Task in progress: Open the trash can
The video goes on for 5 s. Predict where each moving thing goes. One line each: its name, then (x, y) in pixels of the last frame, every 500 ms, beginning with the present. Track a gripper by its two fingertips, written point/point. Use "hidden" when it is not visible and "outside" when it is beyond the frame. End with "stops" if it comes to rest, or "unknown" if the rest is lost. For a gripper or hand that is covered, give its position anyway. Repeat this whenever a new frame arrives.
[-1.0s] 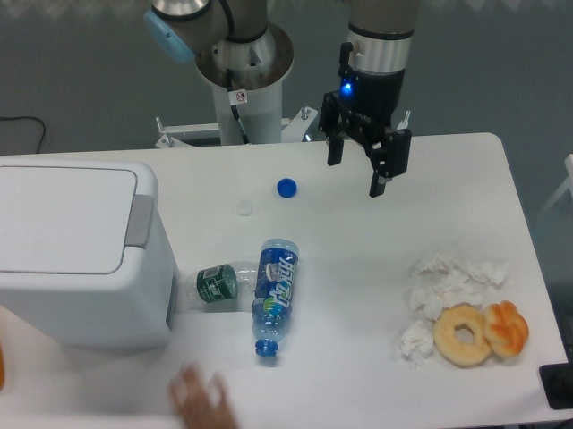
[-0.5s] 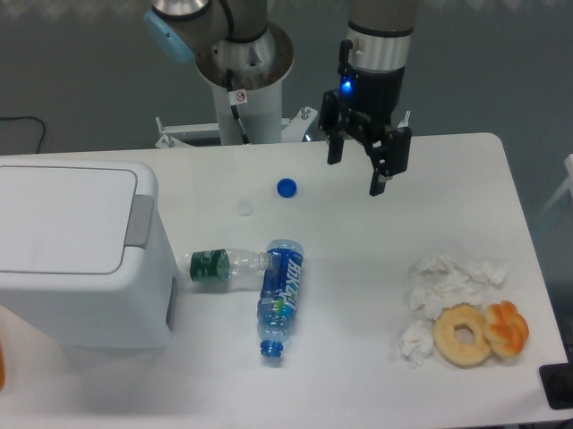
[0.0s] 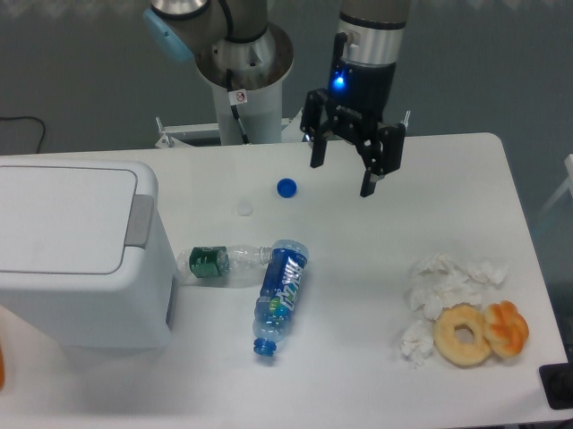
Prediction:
white trash can lid: (63, 219) (63, 219) (63, 219) (63, 219) (63, 219) (63, 219) (63, 219) (63, 219) (63, 219) (42, 198) (2, 156)
blue plastic bottle: (280, 295) (281, 294) (290, 300) (296, 304) (299, 307) (302, 309) (295, 304) (289, 300) (289, 300) (299, 306) (308, 312)
clear bottle with green label: (223, 263) (227, 258) (222, 242) (219, 234) stops
gripper: (364, 193)/(317, 166) (332, 202)/(274, 180) (306, 207)/(242, 188) (270, 223)/(202, 207) (236, 235)/(168, 220) (219, 241)/(152, 225) (212, 245)/(147, 229) (207, 246)/(143, 229) stops

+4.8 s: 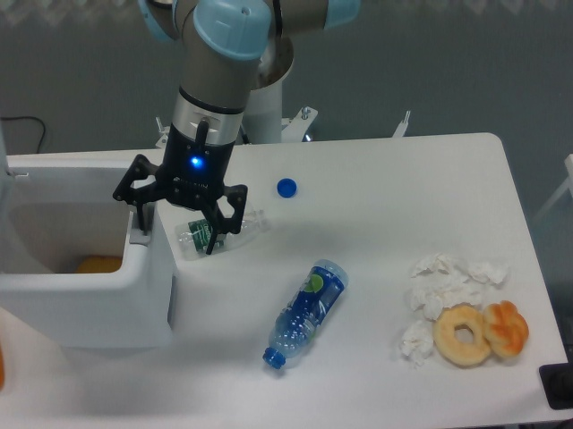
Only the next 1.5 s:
blue plastic bottle: (308, 312) (308, 313) (300, 307) (292, 302)
gripper: (206, 249)/(142, 232) (220, 245)/(154, 229) (257, 248)/(191, 226) (325, 247)/(266, 226)

